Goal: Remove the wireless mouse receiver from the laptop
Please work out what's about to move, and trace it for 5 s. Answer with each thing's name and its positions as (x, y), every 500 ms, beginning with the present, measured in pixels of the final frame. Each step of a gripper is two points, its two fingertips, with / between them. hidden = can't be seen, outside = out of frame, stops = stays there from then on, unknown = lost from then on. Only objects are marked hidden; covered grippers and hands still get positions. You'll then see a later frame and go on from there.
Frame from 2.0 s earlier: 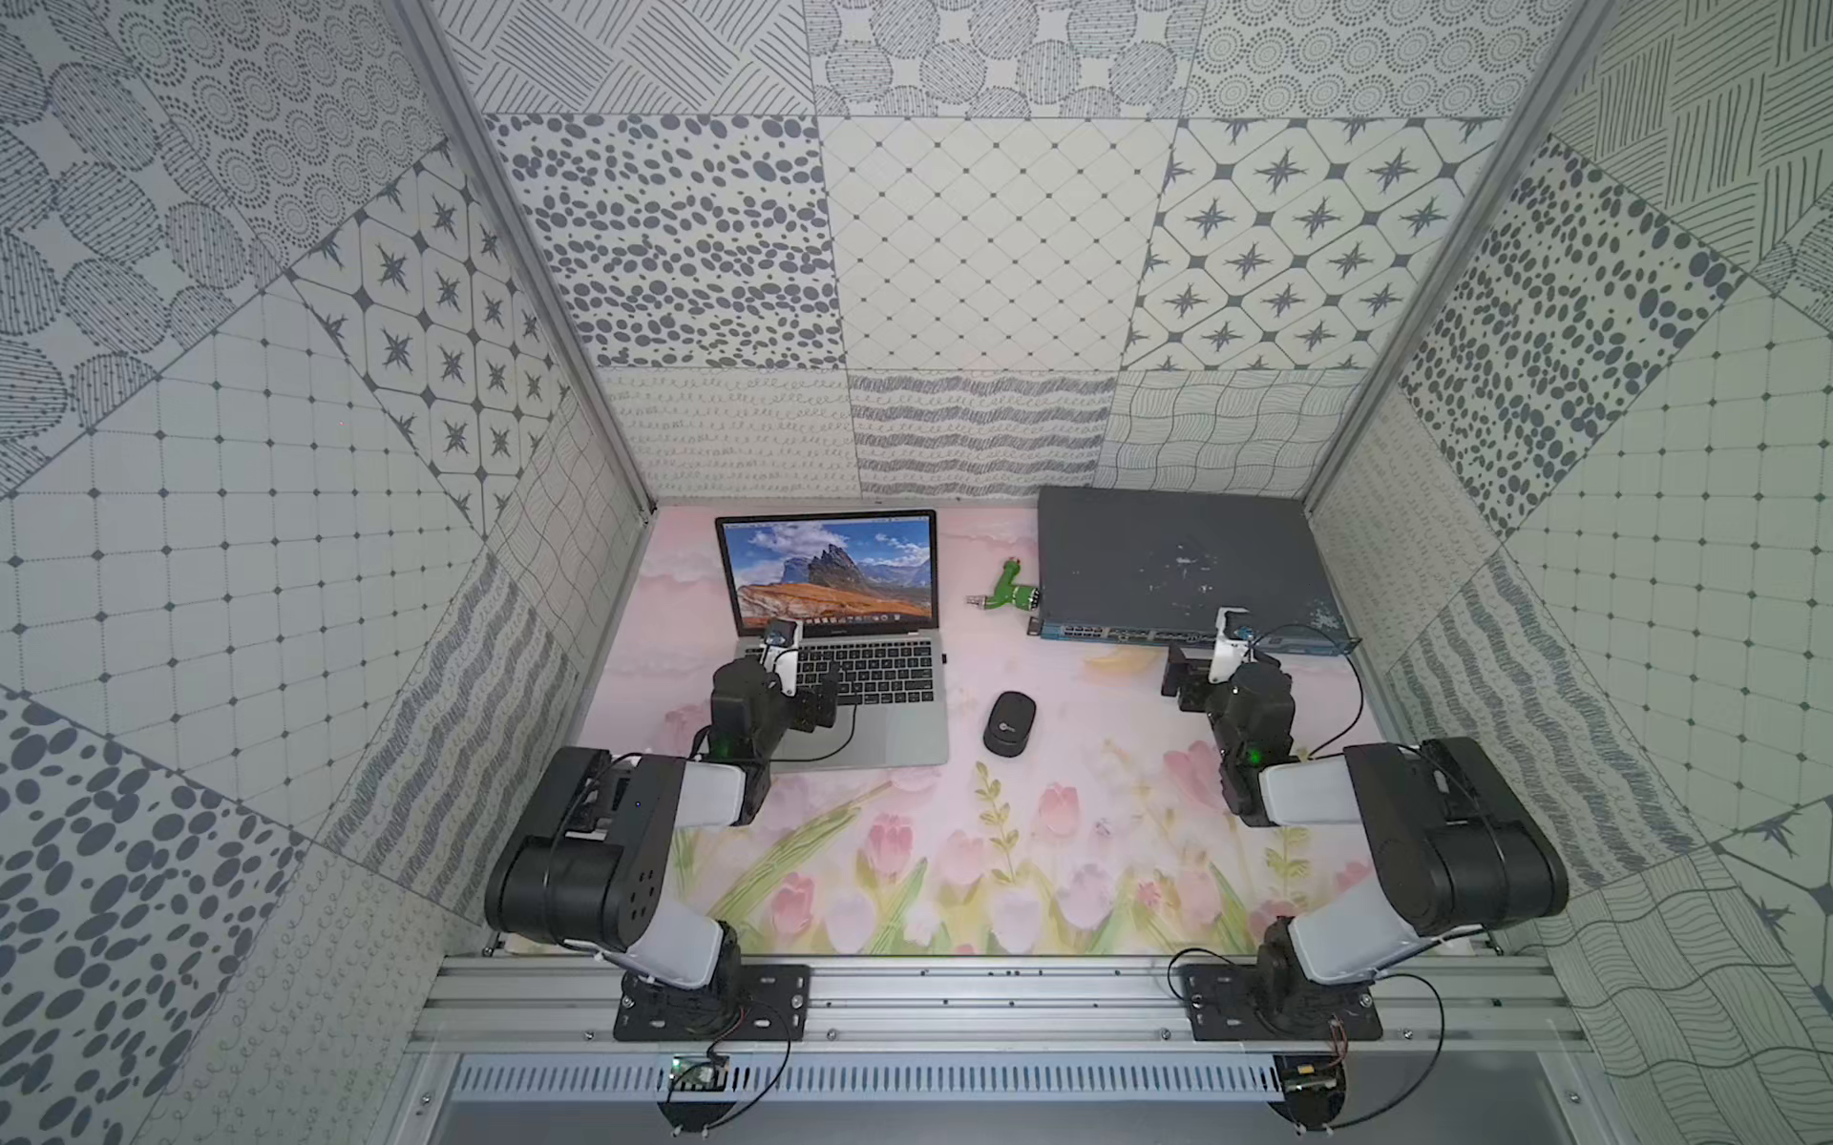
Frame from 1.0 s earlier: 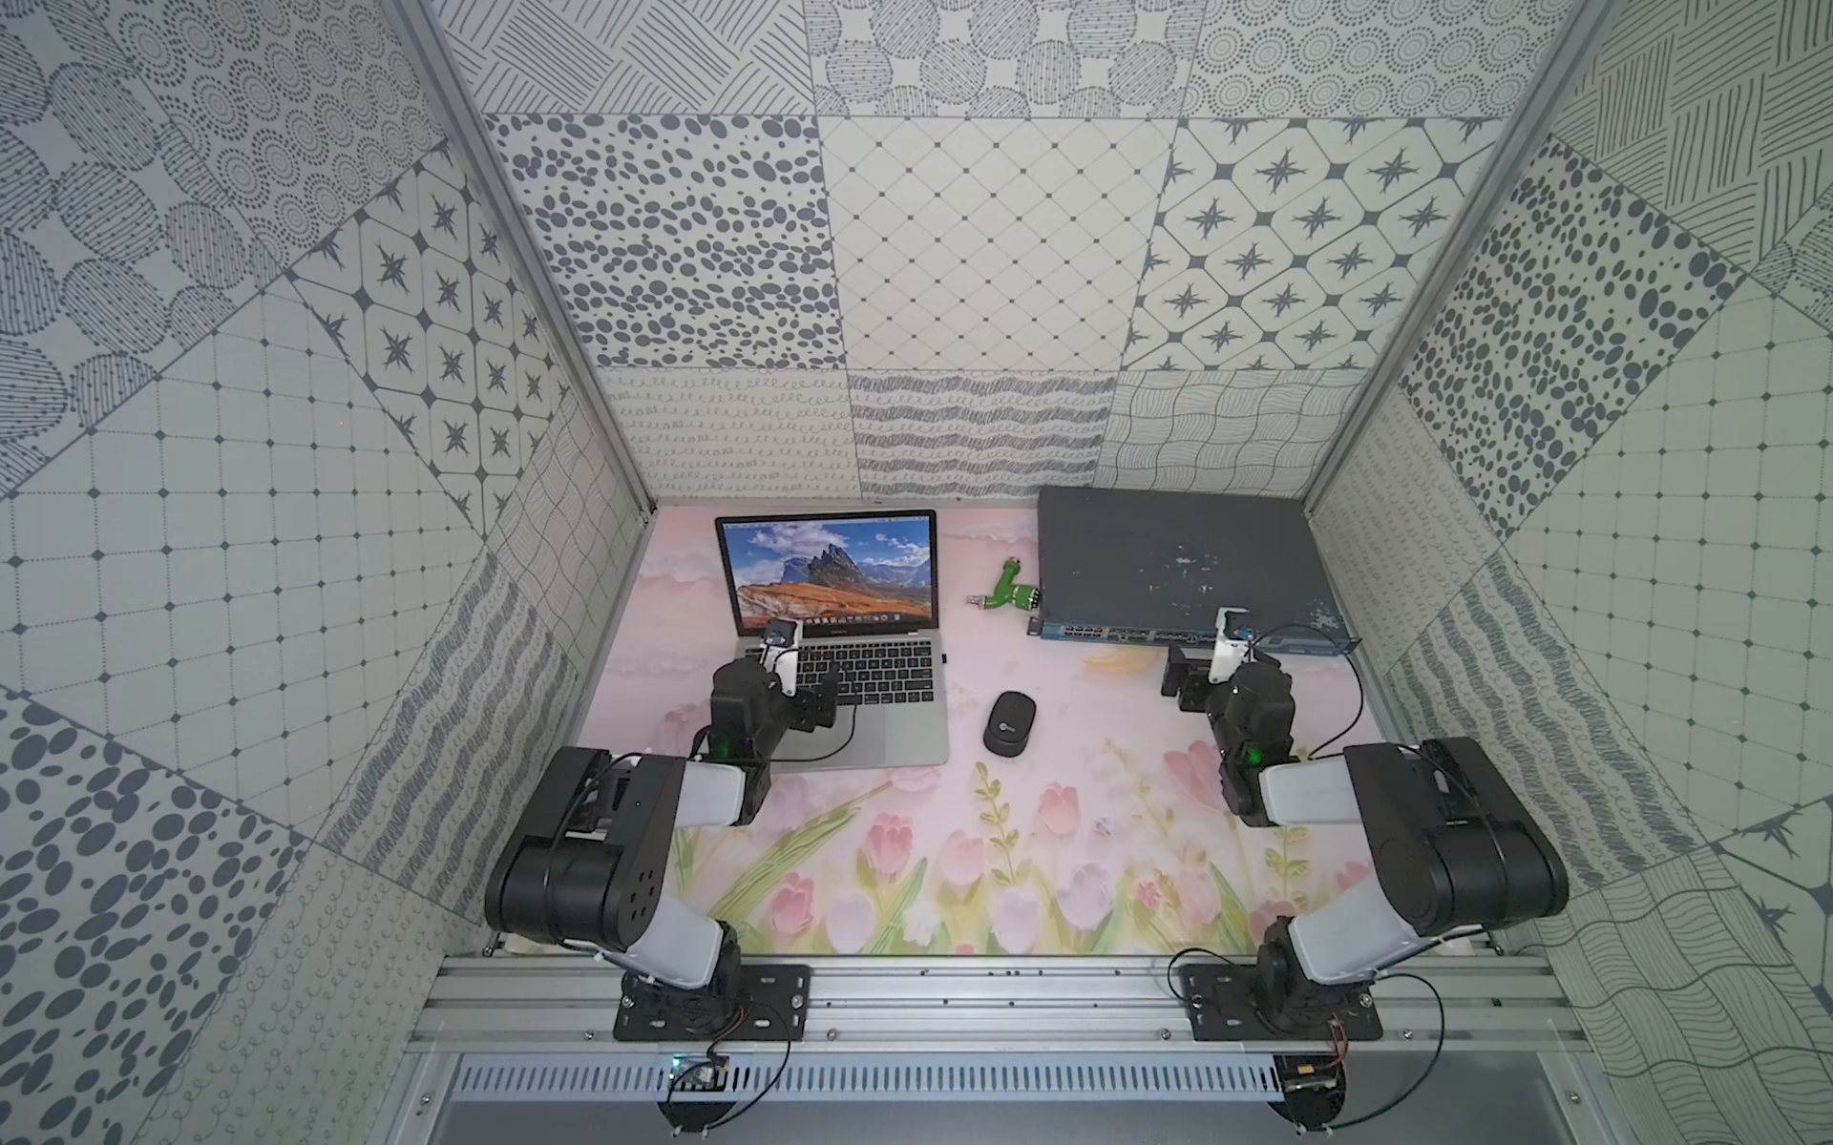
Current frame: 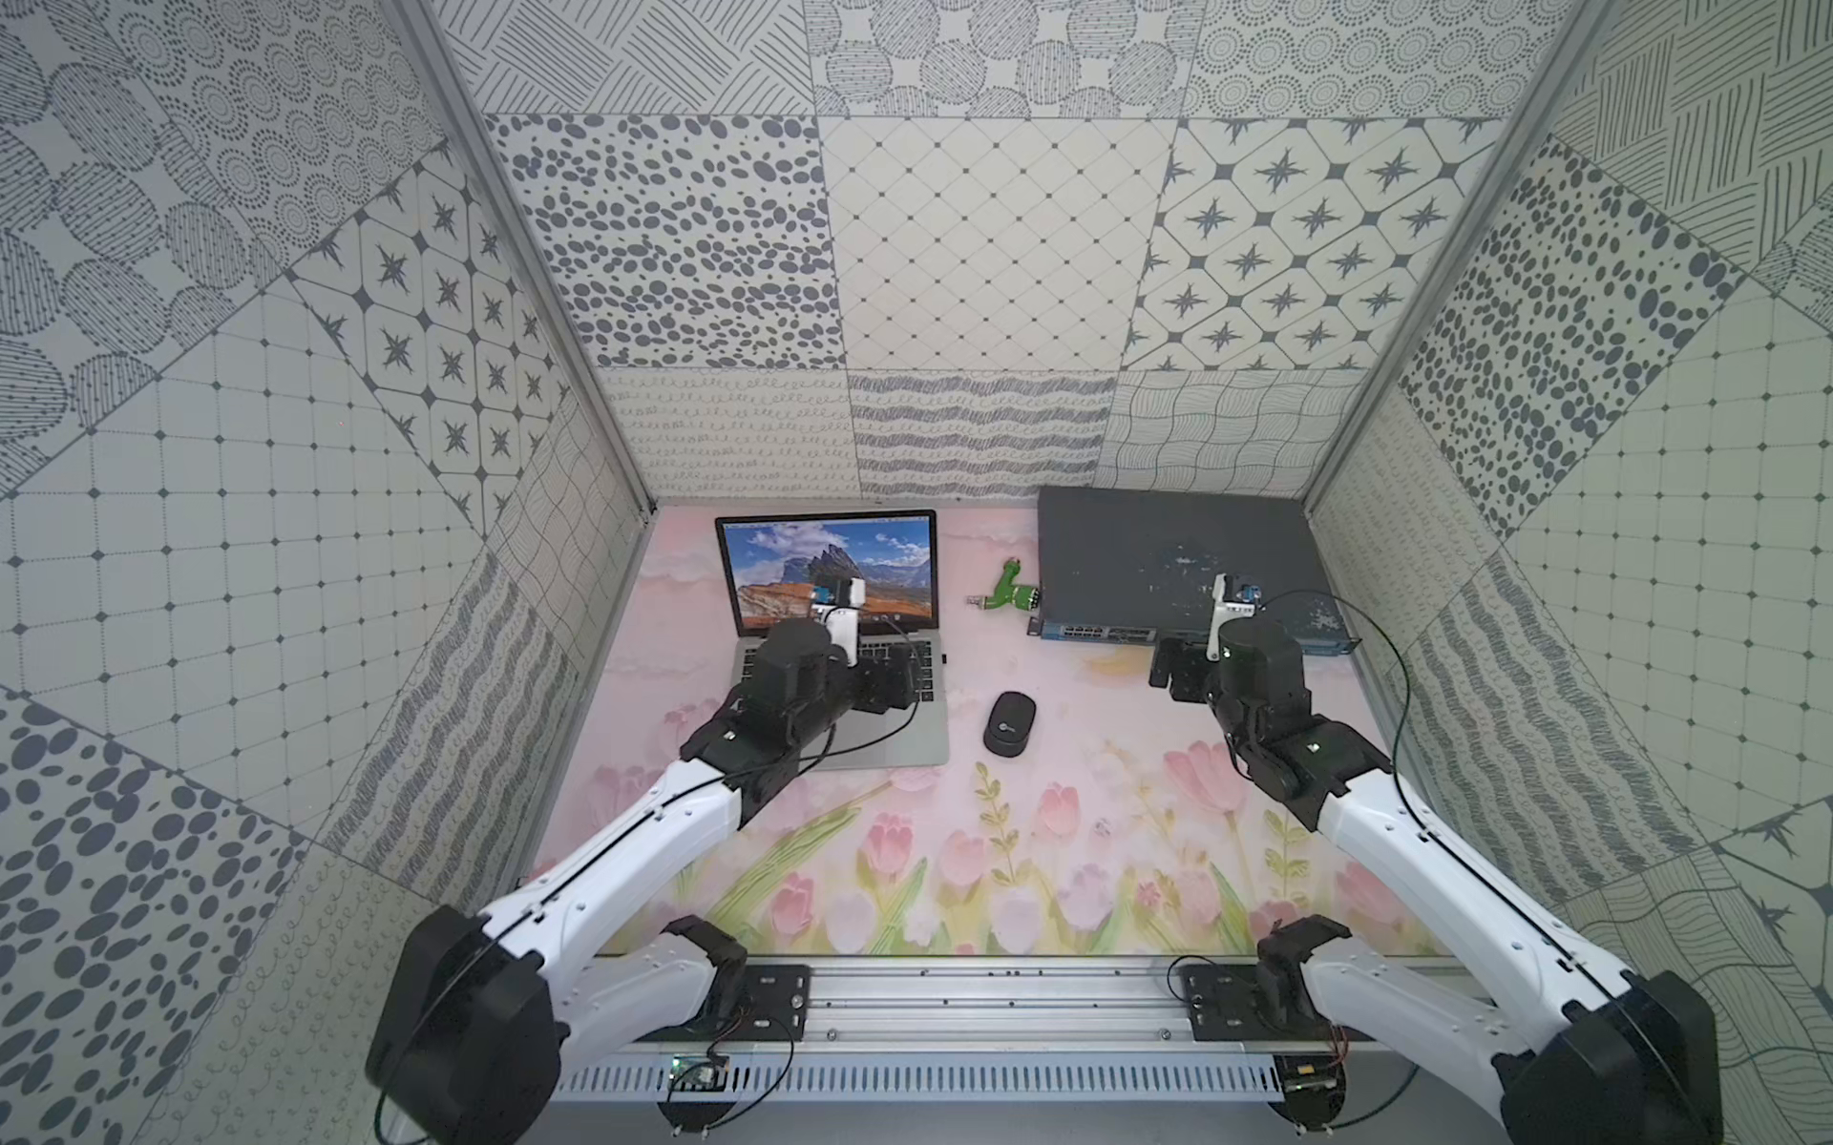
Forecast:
black wireless mouse: (1008, 721) hidden hidden (1008, 721) (1008, 721) (1013, 717) (1007, 723) (989, 733) (971, 753) stops
robot's left gripper: (857, 638)/(917, 645) (992, 703)/(1053, 733) (978, 724)/(1038, 755) (982, 722)/(1032, 745) (994, 717)/(1031, 733) (992, 720)/(1031, 735) (998, 712)/(1019, 738) (995, 715)/(995, 766) (984, 727)/(976, 791) stops
robot's right gripper: (1161, 630)/(1237, 638) (1158, 681)/(1232, 687) (1156, 684)/(1229, 691) (1154, 686)/(1227, 692) (1150, 689)/(1223, 695) (1142, 691)/(1212, 696) (1112, 685)/(1149, 680) (1085, 732)/(1087, 730) (1083, 769)/(1067, 709) (991, 776)/(956, 751) (1006, 753)/(952, 735)

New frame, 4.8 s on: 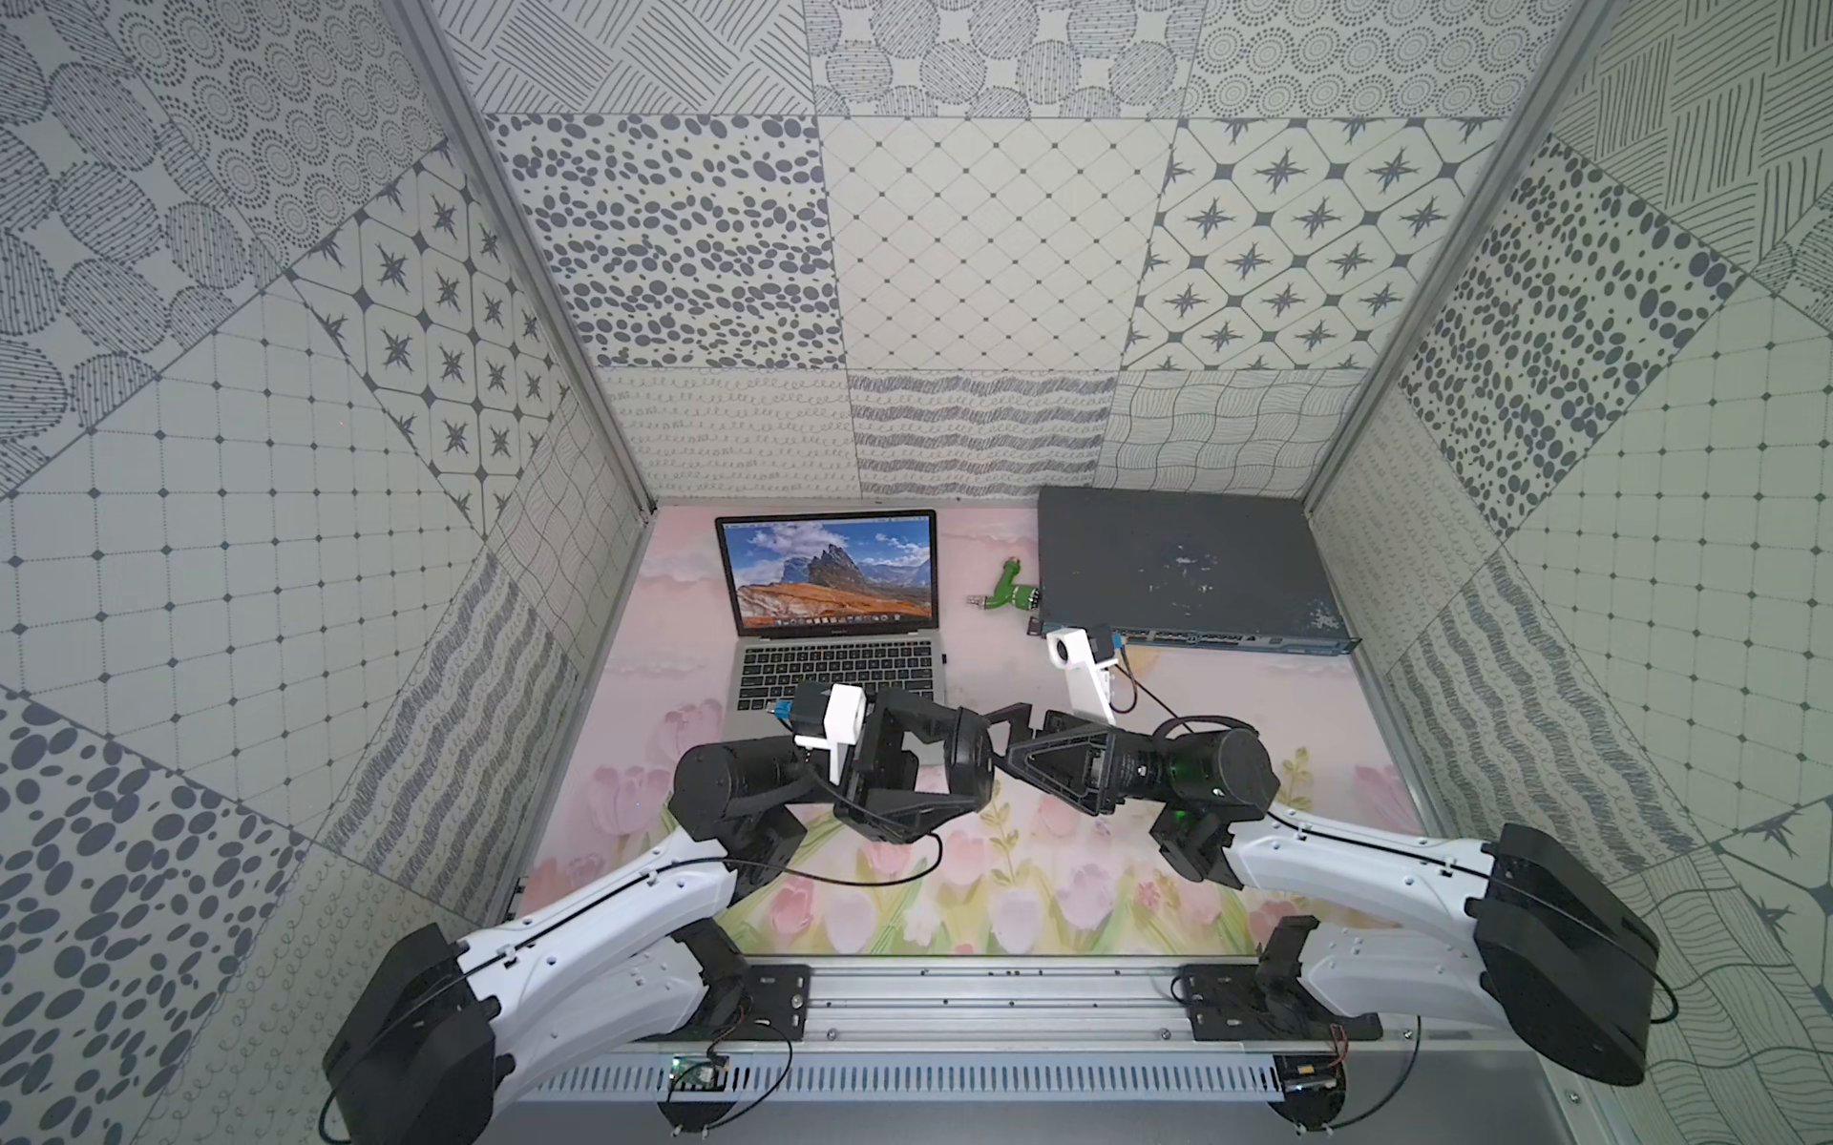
black wireless mouse: (968, 756) (961, 757) (954, 762) (951, 766) (972, 752) (991, 739) (986, 750) (982, 761) (983, 781) (991, 808) (997, 810)
robot's left gripper: (984, 728)/(975, 800) (983, 728)/(974, 801) (974, 731)/(966, 806) (977, 721)/(972, 817) (951, 731)/(962, 795) (970, 748)/(986, 755) (977, 749)/(983, 748) (969, 753)/(976, 751) (968, 786)/(977, 785) (971, 804)/(980, 802) (973, 805)/(982, 804)
robot's right gripper: (1007, 754)/(957, 733) (981, 763)/(936, 753) (972, 764)/(944, 759) (981, 736)/(959, 734) (1002, 708)/(996, 707) (995, 722)/(997, 724) (997, 728)/(999, 731) (1017, 730)/(1027, 733) (1030, 786)/(1049, 779) (1001, 815)/(1025, 805) (996, 822)/(1020, 811)

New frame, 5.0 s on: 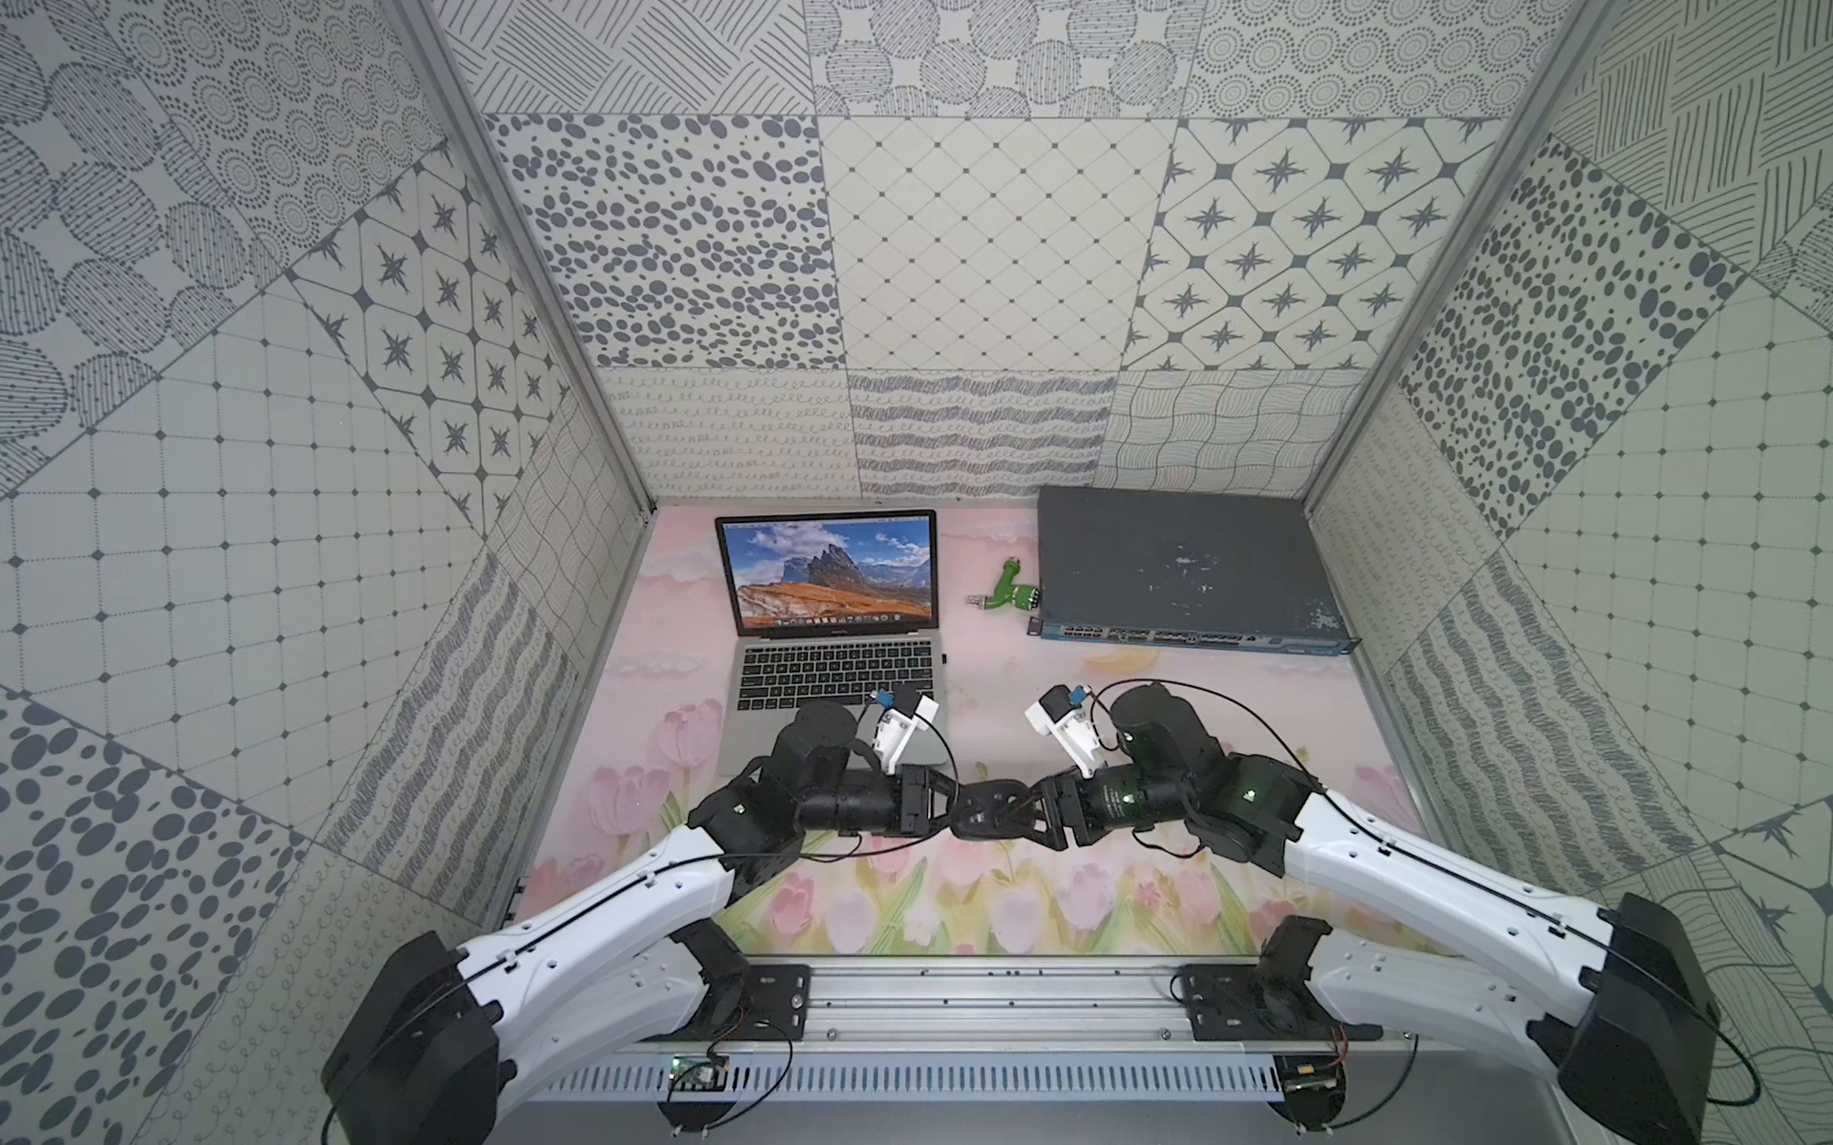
black wireless mouse: (997, 810) (997, 810) (994, 810) (994, 807) (988, 804) (984, 807) (978, 809) (968, 810) (945, 812) (925, 813) (927, 816)
black mouse battery cover: (1031, 810) (1034, 810) (1034, 810) (1034, 807) (1031, 804) (1027, 802) (1028, 801) (1053, 774) (1071, 751) (1083, 736) (1083, 736)
robot's left gripper: (973, 805)/(982, 804) (974, 806)/(983, 805) (974, 807)/(982, 807) (972, 805)/(980, 804) (967, 803)/(976, 802) (963, 805)/(972, 803) (959, 808)/(967, 806) (952, 809)/(961, 806) (928, 797)/(941, 797) (912, 808)/(925, 809) (919, 810)/(936, 814)
robot's right gripper: (996, 822)/(1021, 811) (999, 818)/(1019, 810) (1002, 816)/(1020, 808) (1006, 813)/(1022, 805) (1010, 812)/(1027, 805) (1019, 808)/(1027, 805) (1023, 804)/(1027, 803) (1046, 786)/(1049, 786) (1098, 726)/(1103, 725) (1076, 730)/(1080, 728) (1048, 736)/(1084, 719)

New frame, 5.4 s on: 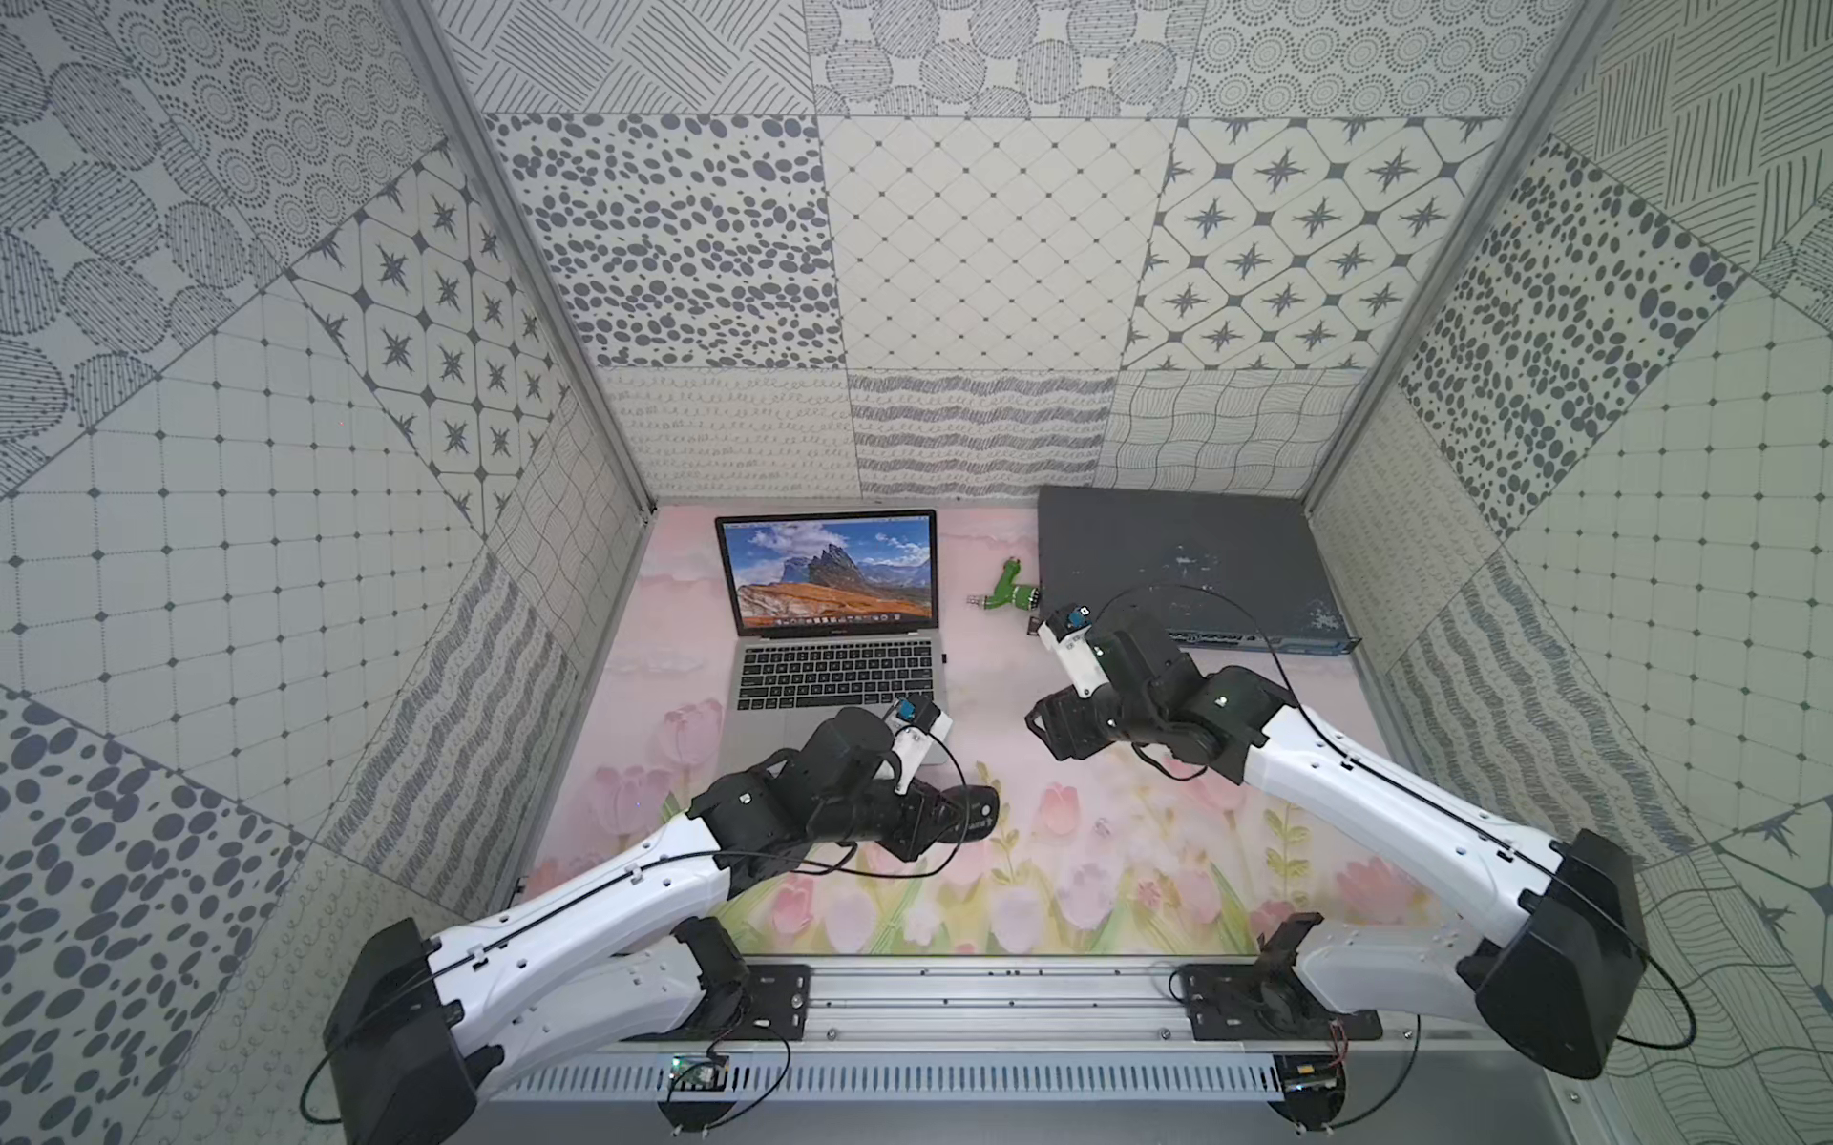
black wireless mouse: (957, 816) (963, 870) stops
robot's left gripper: (948, 806)/(962, 814) (947, 875)/(960, 878) (957, 870)/(975, 869) (946, 846)/(977, 844) (892, 803)/(930, 799) (851, 797)/(889, 787) (813, 766)/(850, 751) (735, 709)/(772, 688) (730, 673)/(771, 656) (730, 701)/(766, 694) (732, 694)/(756, 689)
robot's right gripper: (1029, 721)/(1072, 700) (1034, 748)/(1076, 729) (1034, 752)/(1076, 733) (1033, 753)/(1075, 733) (985, 747)/(1011, 706) (974, 695)/(976, 656) (963, 666)/(960, 641) (955, 680)/(953, 658) stops

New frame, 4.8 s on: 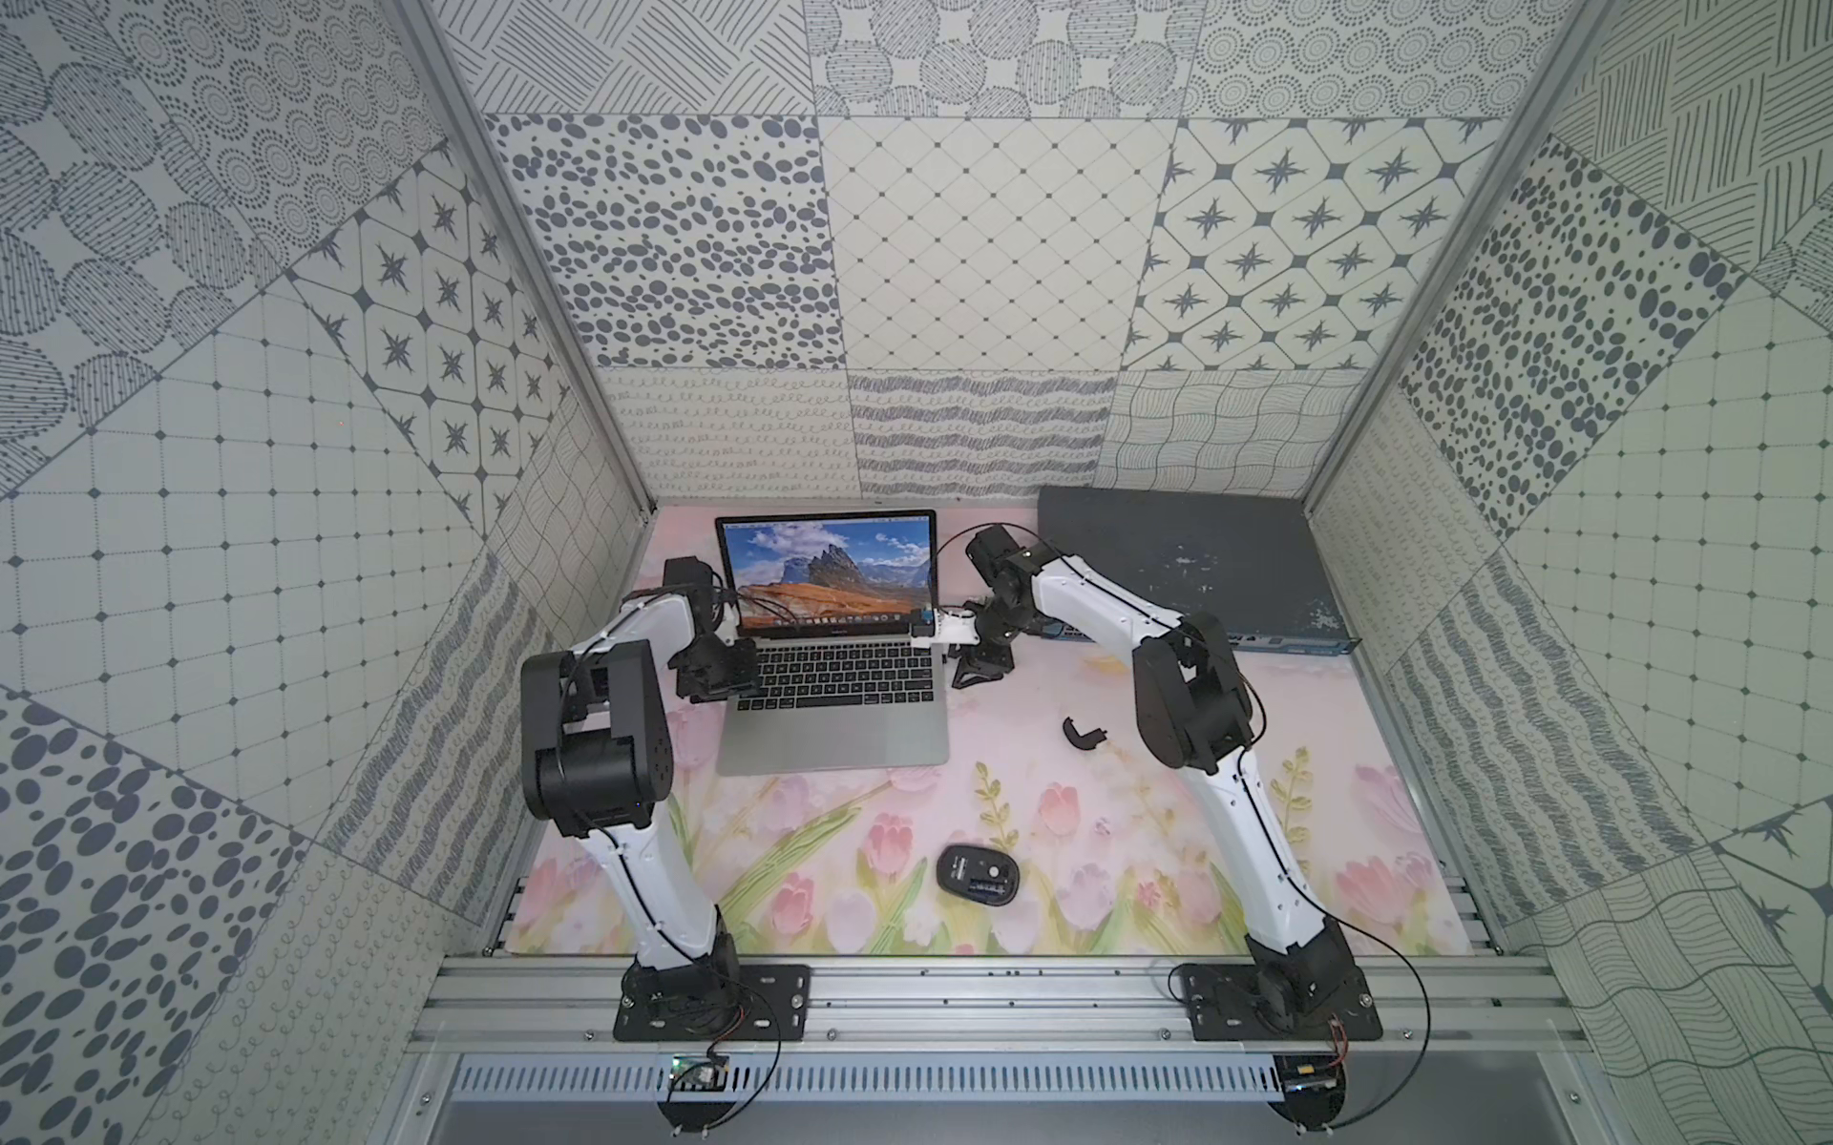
small USB receiver: (945, 658) (945, 658) (945, 658) (945, 658) (947, 660) (980, 664) (988, 661) (965, 736) (963, 757) stops
robot's left gripper: (730, 696)/(759, 690) (734, 695)/(757, 689) (734, 695)/(756, 689) (733, 696)/(756, 690) (733, 695)/(756, 689) (732, 695)/(756, 689) (711, 672)/(741, 662) (843, 720)/(857, 714) (922, 756)/(932, 752) (945, 768)/(954, 764) (959, 771)/(965, 768)
robot's right gripper: (956, 686)/(953, 658) (957, 685)/(953, 658) (948, 674)/(945, 653) (945, 665)/(945, 658) (946, 665)/(946, 657) (984, 666)/(984, 658) (993, 664)/(993, 655) (977, 745)/(978, 733) (975, 782)/(976, 769) stops

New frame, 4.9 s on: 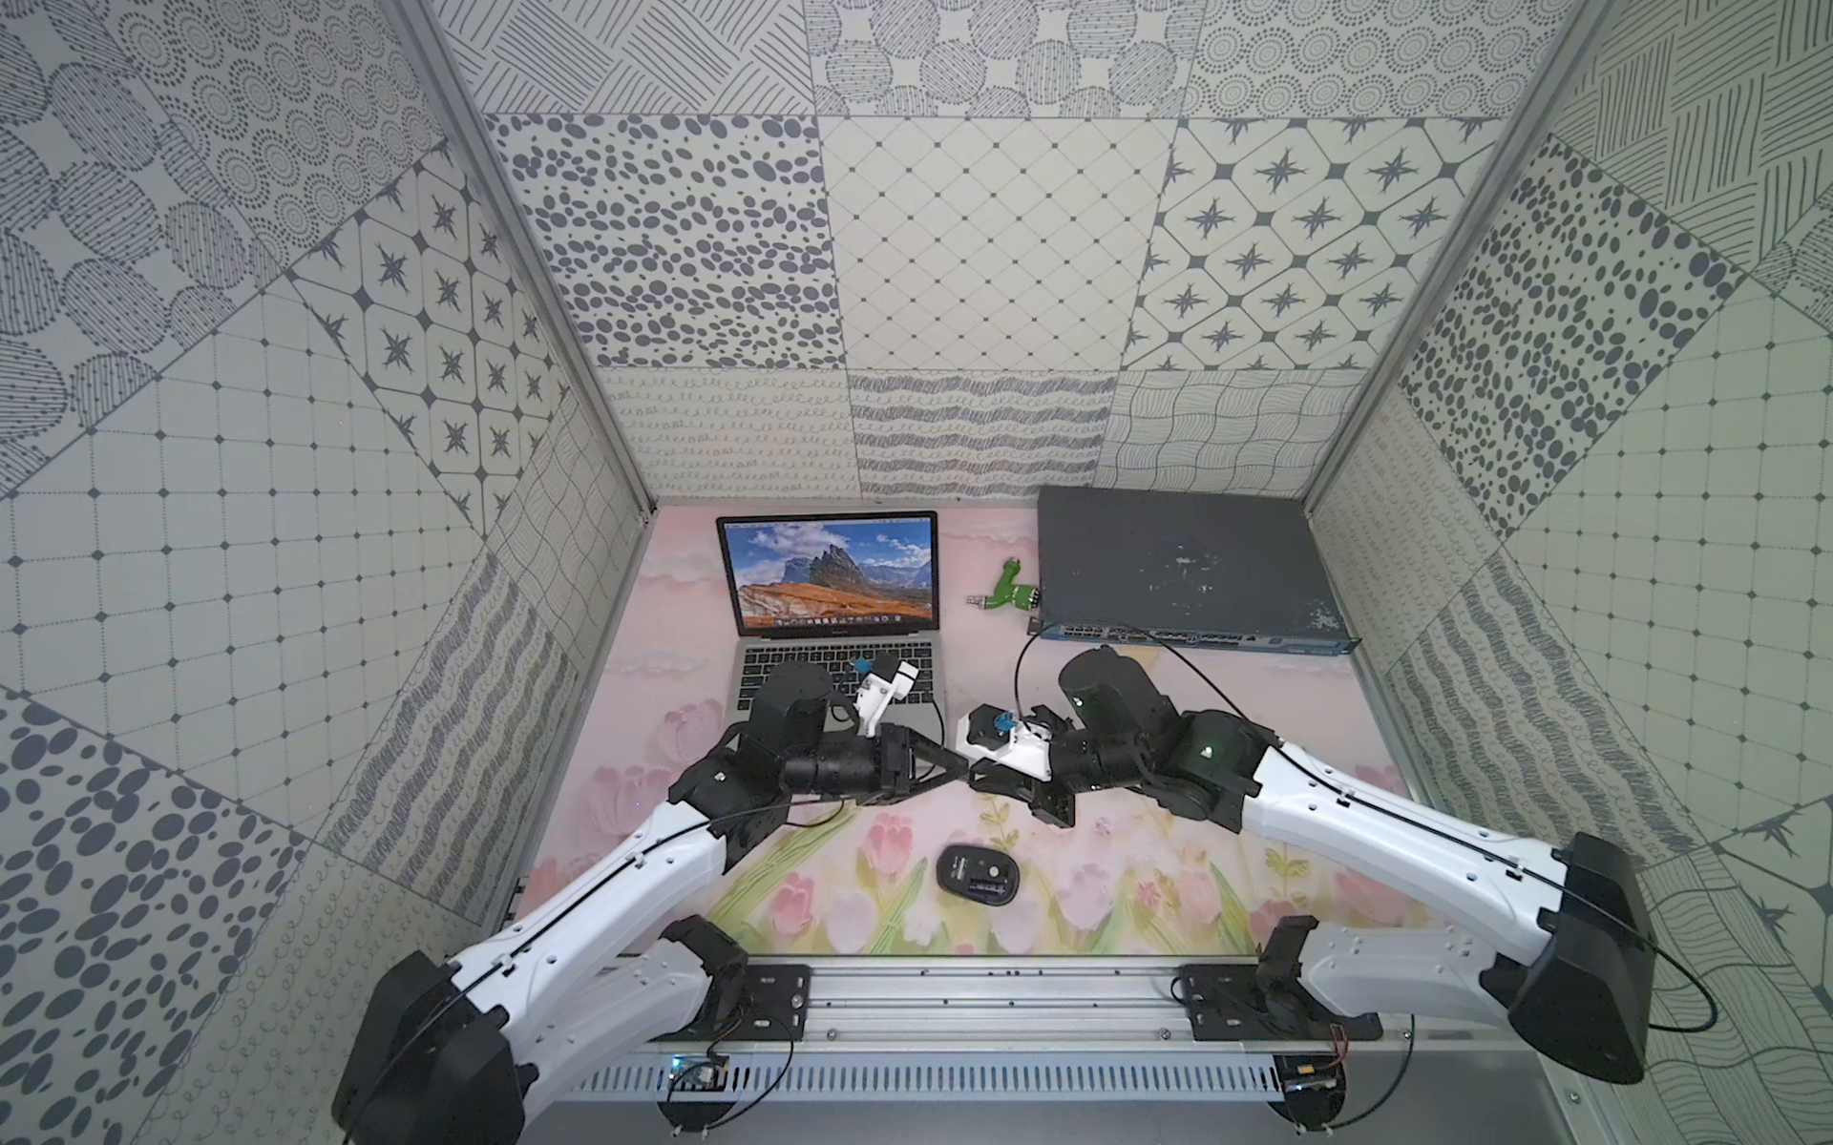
small USB receiver: (965, 770) (965, 770) (977, 773) (977, 763) (976, 758) (973, 764) (971, 770) (968, 773) (968, 773) (996, 780) (1014, 824)
robot's left gripper: (958, 770)/(965, 767) (961, 771)/(962, 771) (969, 766)/(970, 766) (971, 752)/(971, 752) (966, 750)/(966, 750) (964, 758)/(963, 758) (963, 763)/(962, 763) (962, 765)/(962, 766) (963, 766)/(962, 766) (948, 752)/(943, 753) (920, 830)/(944, 818)
robot's right gripper: (972, 788)/(974, 775) (972, 789)/(972, 776) (999, 826)/(1002, 762) (986, 805)/(989, 756) (984, 791)/(989, 748) (973, 784)/(977, 744) (972, 783)/(974, 757) (969, 784)/(969, 762) (968, 784)/(969, 766) (994, 783)/(995, 766) (1005, 849)/(1007, 835)

